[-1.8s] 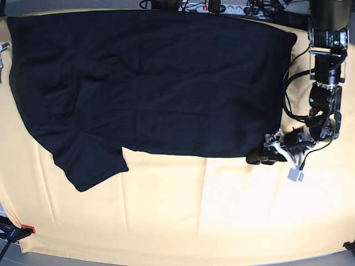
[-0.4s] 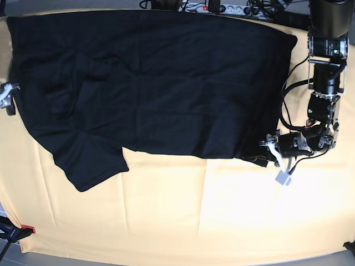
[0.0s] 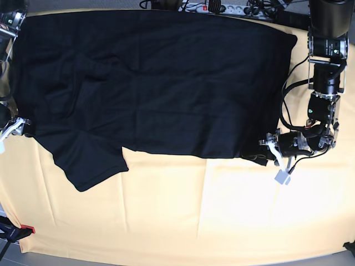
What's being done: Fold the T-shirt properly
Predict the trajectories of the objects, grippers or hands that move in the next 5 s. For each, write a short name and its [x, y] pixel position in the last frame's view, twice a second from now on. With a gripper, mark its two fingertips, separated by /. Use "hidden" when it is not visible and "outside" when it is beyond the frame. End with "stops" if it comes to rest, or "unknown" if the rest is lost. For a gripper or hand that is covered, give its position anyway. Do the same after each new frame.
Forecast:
dark navy T-shirt: [145, 89] [145, 89] [145, 89] [145, 93] [147, 108] [154, 125] [156, 123] [154, 121] [154, 115] [151, 107] [150, 103]
robot's left gripper: [240, 153]/[240, 153] [240, 152]/[240, 152] [240, 152]/[240, 152] [245, 162]/[245, 162] [254, 176]/[253, 175] [257, 197]/[257, 197] [279, 184]/[278, 184] [268, 182]/[267, 181] [264, 170]/[264, 170] [259, 139]/[259, 138] [268, 132]/[268, 132]
robot's right gripper: [36, 137]/[24, 135] [36, 140]/[25, 136] [49, 141]/[43, 138] [36, 143]/[35, 142] [45, 162]/[44, 162] [49, 179]/[47, 180] [49, 174]/[48, 174] [41, 179]/[40, 180] [45, 151]/[44, 151] [45, 143]/[44, 144] [41, 139]/[40, 140]

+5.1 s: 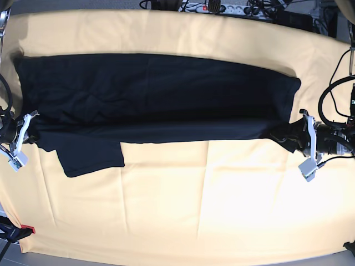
robot's left gripper: [268, 132]/[268, 132] [267, 112]/[261, 100] [275, 116]/[266, 100] [275, 116]/[266, 100] [275, 116]/[266, 100] [274, 116]/[265, 101] [274, 117]/[265, 101] [274, 117]/[265, 101] [274, 117]/[265, 101] [276, 119]/[267, 103] [297, 120]/[288, 104]
robot's right gripper: [41, 139]/[40, 140] [50, 122]/[36, 131] [61, 153]/[46, 160] [66, 150]/[51, 150] [78, 157]/[65, 157] [81, 169]/[80, 169] [88, 162]/[87, 162] [94, 114]/[93, 116] [91, 81]/[90, 82] [90, 63]/[89, 64] [73, 63]/[64, 77]

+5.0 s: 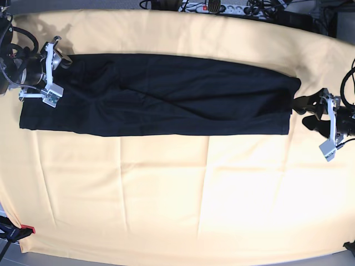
dark navy T-shirt: [152, 95] [151, 95] [151, 95] [151, 95] [152, 95] [152, 95] [152, 95] [153, 95] [168, 93] [186, 97] [198, 97]
robot's left gripper: [297, 120]/[288, 104] [302, 120]/[292, 104] [328, 146]/[317, 142] [303, 113]/[296, 115] [293, 107]/[285, 108] [281, 103]/[273, 103] [271, 97]/[263, 95] [269, 89]/[268, 89] [292, 100]/[291, 100] [310, 115]/[309, 115] [328, 115]/[327, 115]
robot's right gripper: [73, 63]/[64, 77] [59, 85]/[46, 102] [32, 104]/[15, 110] [33, 105]/[16, 111] [33, 105]/[16, 111] [33, 107]/[16, 113] [33, 108]/[16, 114] stops

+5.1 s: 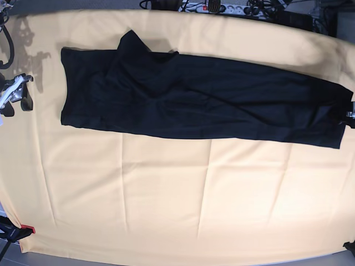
dark navy T-shirt: [199, 98] [187, 96] [174, 95] [163, 94] [159, 93] [159, 93] [159, 93] [159, 93] [159, 93] [157, 92] [140, 97]
robot's left gripper: [326, 115]/[325, 115] [302, 118]/[301, 118] [266, 103]/[265, 101] [217, 101]/[216, 99] [200, 102]/[197, 95] [206, 114]/[199, 93] [226, 111]/[226, 111] [230, 111]/[230, 111] [229, 110]/[229, 110] [229, 113]/[229, 113] [259, 149]/[259, 149]
robot's right gripper: [33, 111]/[16, 116] [33, 111]/[16, 117] [30, 110]/[12, 116] [27, 109]/[10, 114] [27, 110]/[10, 115] [27, 110]/[10, 115] [17, 113]/outside [61, 105]/[47, 102] [77, 95]/[68, 94] [102, 92]/[97, 93] [45, 118]/[43, 118]

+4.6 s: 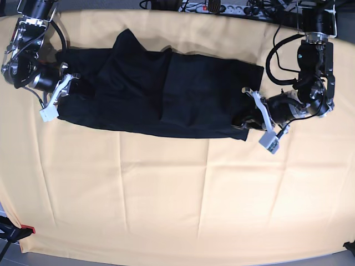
dark navy T-shirt: [155, 92] [135, 99] [114, 106] [111, 109] [131, 109] [141, 108] [141, 108] [141, 108] [139, 115] stops
robot's left gripper: [230, 124]/[230, 124] [259, 146]/[259, 146] [256, 133]/[256, 133] [256, 131]/[256, 130] [256, 131]/[256, 130] [256, 131]/[256, 130] [199, 84]/[199, 83] [156, 57]/[156, 56] [163, 86]/[163, 85] [176, 130]/[176, 130] [179, 156]/[179, 156]
robot's right gripper: [91, 96]/[90, 97] [29, 126]/[27, 127] [41, 133]/[39, 134] [90, 128]/[88, 130] [153, 117]/[144, 128] [176, 125]/[161, 152] [135, 162]/[134, 162] [119, 164]/[118, 165] [106, 148]/[105, 148] [105, 107]/[104, 108] [108, 87]/[107, 87]

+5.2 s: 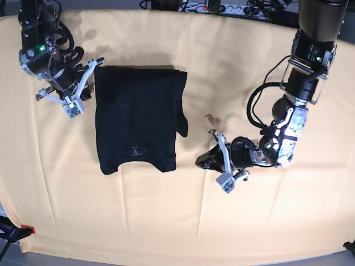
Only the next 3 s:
robot's left gripper: [194, 161]/[194, 161] [217, 144]/[217, 144] [226, 70]/[226, 70] outside outside outside outside
robot's right gripper: [91, 100]/[90, 101] [108, 103]/[107, 104] [66, 58]/[65, 59] outside outside outside outside

